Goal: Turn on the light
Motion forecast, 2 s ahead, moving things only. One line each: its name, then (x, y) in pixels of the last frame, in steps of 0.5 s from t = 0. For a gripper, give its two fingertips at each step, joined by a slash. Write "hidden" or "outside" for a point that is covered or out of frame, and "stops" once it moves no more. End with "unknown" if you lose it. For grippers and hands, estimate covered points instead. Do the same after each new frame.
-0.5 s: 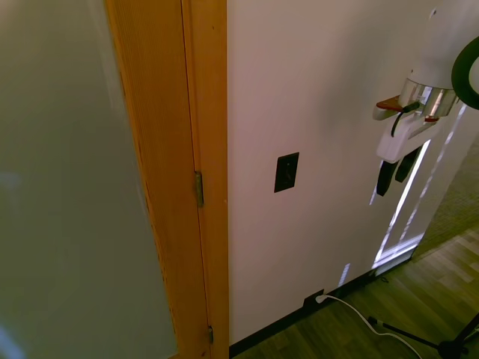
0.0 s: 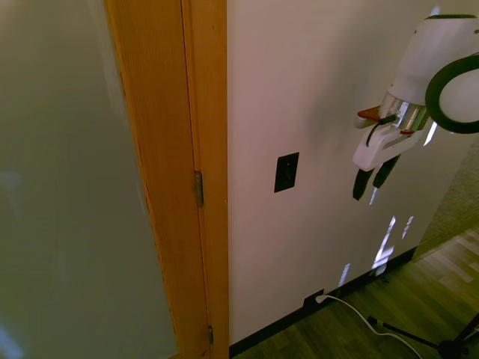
robot gripper: (356, 200)/(376, 187) (322, 194)/(344, 183) (288, 188)/(312, 179) (283, 187)/(299, 181) (284, 186)/(293, 183)

